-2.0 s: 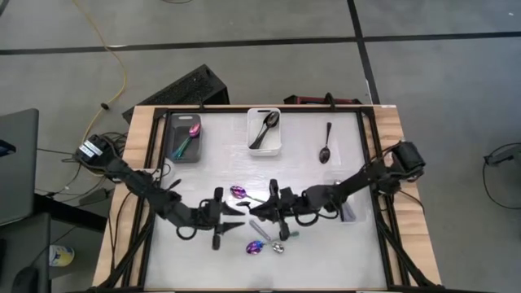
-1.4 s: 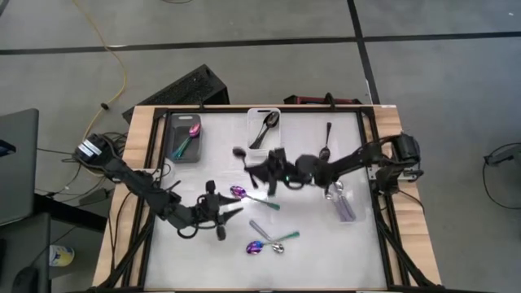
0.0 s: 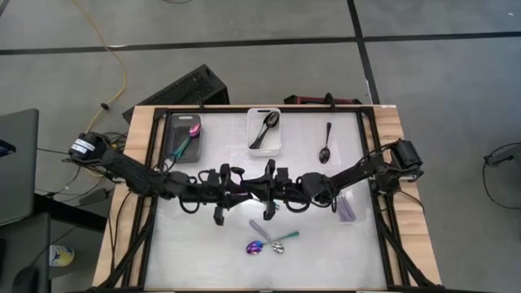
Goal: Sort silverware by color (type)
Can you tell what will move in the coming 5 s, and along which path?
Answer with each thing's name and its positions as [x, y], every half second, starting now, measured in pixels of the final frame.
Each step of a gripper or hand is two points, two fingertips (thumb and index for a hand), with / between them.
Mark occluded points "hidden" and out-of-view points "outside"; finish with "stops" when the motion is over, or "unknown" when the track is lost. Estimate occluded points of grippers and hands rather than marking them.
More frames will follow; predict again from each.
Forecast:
black spoon: [241, 181] [240, 186] [231, 184] [233, 187] [235, 187] [237, 184] [237, 185] [247, 152] [263, 133] [266, 131] [267, 131]
robot's left gripper: [251, 191]/[251, 196] [251, 199]/[251, 199] [238, 195]/[238, 195] [234, 195]/[234, 195] [240, 198]/[240, 198] [241, 193]/[241, 193] [241, 194]/[241, 194] [222, 175]/[224, 181] [212, 171]/[214, 178] stops
robot's right gripper: [241, 183]/[241, 182] [240, 187]/[240, 185] [239, 190]/[240, 186] [237, 196]/[238, 183] [235, 193]/[237, 180] [235, 189]/[236, 179] [235, 187]/[235, 187] [245, 157]/[245, 156] [266, 124]/[266, 124] [265, 125]/[266, 126] [265, 129]/[267, 130]

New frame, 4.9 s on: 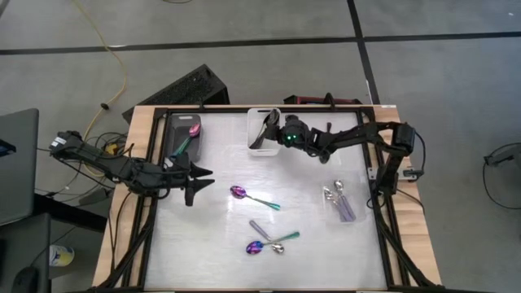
iridescent spoon: [252, 198] [252, 198] [252, 198] [252, 198] [252, 198] [252, 198] [255, 198] [259, 200] [257, 198] [248, 189] [239, 180]
human hand on the right: outside outside outside outside outside [466, 63]/[460, 70] [437, 50]/[429, 50] outside outside outside outside
robot's left gripper: [213, 173]/[215, 180] [213, 174]/[215, 181] [213, 185]/[213, 193] [224, 204]/[222, 213] [240, 221]/[239, 230] [230, 208]/[230, 217] [232, 209]/[232, 218] [231, 203]/[230, 213] [225, 196]/[225, 205] [231, 184]/[232, 190] [235, 174]/[238, 180]
robot's right gripper: [265, 129]/[266, 130] [264, 131]/[269, 132] [272, 135]/[276, 134] [292, 193]/[293, 187] [274, 228]/[274, 219] [251, 199]/[253, 191] [256, 201]/[257, 198] [259, 200]/[259, 199] [265, 194]/[266, 193] [249, 180]/[250, 180] [241, 180]/[242, 179]

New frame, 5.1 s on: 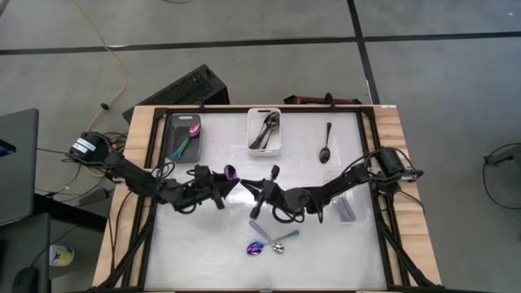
iridescent spoon: [237, 178] [236, 177] [227, 170] [179, 143] [184, 136] [185, 140] stops
robot's left gripper: [236, 173]/[239, 179] [238, 168]/[240, 171] [233, 163]/[233, 163] [187, 124]/[187, 124] [186, 122]/[186, 122] [183, 125]/[183, 125] [183, 130]/[183, 130] [180, 126]/[184, 128] [205, 136]/[209, 140] [231, 207]/[229, 214] [242, 226]/[240, 233]
robot's right gripper: [241, 180]/[242, 179] [241, 177]/[242, 176] [243, 189]/[246, 181] [266, 216]/[268, 201] [275, 223]/[277, 209] [283, 220]/[284, 206] [287, 214]/[288, 201] [287, 213]/[288, 200] [287, 242]/[284, 228] [278, 223]/[279, 210] [280, 243]/[277, 232]

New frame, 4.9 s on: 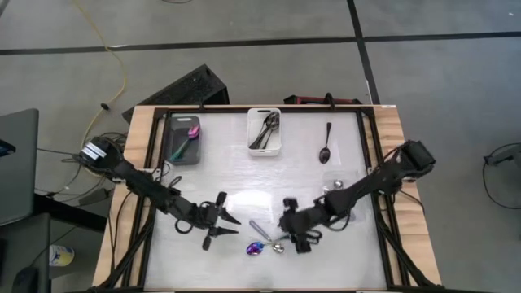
iridescent spoon: [269, 243] [267, 245] [269, 245] [269, 245] [269, 242] [270, 236] [271, 230] [270, 197] [254, 174] stops
robot's left gripper: [241, 225]/[239, 232] [244, 224]/[242, 231] [244, 225]/[242, 231] [244, 222]/[243, 229] [245, 220]/[243, 227] [246, 218]/[244, 225] [246, 216]/[245, 223] [247, 197]/[248, 202] [255, 180]/[257, 185] [260, 172]/[262, 176] [261, 175]/[261, 175]
robot's right gripper: [280, 236]/[277, 224] [280, 247]/[278, 240] [276, 244]/[274, 236] [274, 244]/[271, 237] [275, 241]/[272, 235] [276, 241]/[275, 239] [279, 231]/[279, 228] [280, 193]/[281, 191] [260, 178]/[262, 176] stops

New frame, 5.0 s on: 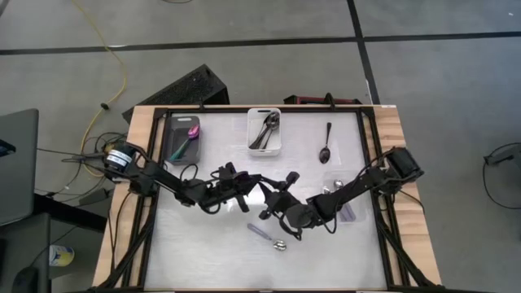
iridescent spoon: [253, 176] [215, 156] [182, 138] [183, 141] stops
silver spoon with lavender handle: [267, 237] [267, 237] [267, 237] [267, 237] [267, 237] [267, 237] [267, 237] [267, 237] [268, 236] [286, 226] [307, 216]
robot's left gripper: [261, 175]/[261, 175] [239, 151]/[239, 151] [184, 133]/[184, 133] [180, 138]/[180, 138] [177, 138]/[179, 139] [194, 129]/[198, 132] [234, 196]/[232, 202] [239, 211]/[238, 218] stops
robot's right gripper: [259, 181]/[262, 177] [264, 200]/[268, 185] [266, 206]/[269, 192] [268, 212]/[271, 197] [269, 212]/[272, 197] [272, 232]/[272, 217] [266, 249]/[268, 235] [262, 241]/[267, 229] [267, 235]/[268, 232] [284, 229]/[284, 226] [334, 211]/[333, 208]

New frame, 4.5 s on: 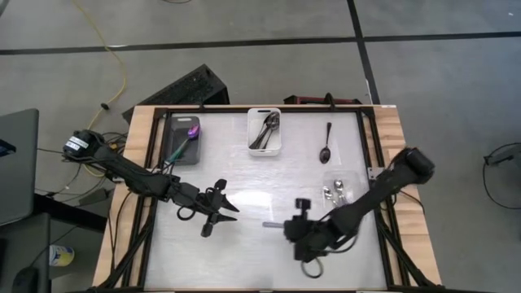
silver spoon with lavender handle: [286, 226] [307, 216] [329, 206] [341, 200] stops
black spoon: [326, 146] [326, 146] [326, 146] [326, 146] [326, 146] [326, 146] [326, 146] [326, 146] [325, 146] [319, 144] [310, 170]
robot's left gripper: [239, 212]/[238, 219] [240, 211]/[238, 218] [242, 203]/[241, 210] [242, 193]/[242, 200] [243, 187]/[244, 193] [243, 186]/[244, 193] [243, 187]/[244, 194] [243, 190]/[243, 197] [243, 191]/[243, 198] [243, 191]/[243, 198] [247, 186]/[247, 193]
robot's right gripper: [284, 229]/[284, 226] [334, 211]/[333, 208] [343, 195]/[340, 193] [350, 194]/[347, 193] [346, 199]/[342, 197] [350, 193]/[339, 187] [334, 156]/[325, 148] [335, 144]/[327, 137] [330, 147]/[324, 143] [322, 145]/[321, 145] [310, 167]/[310, 167]

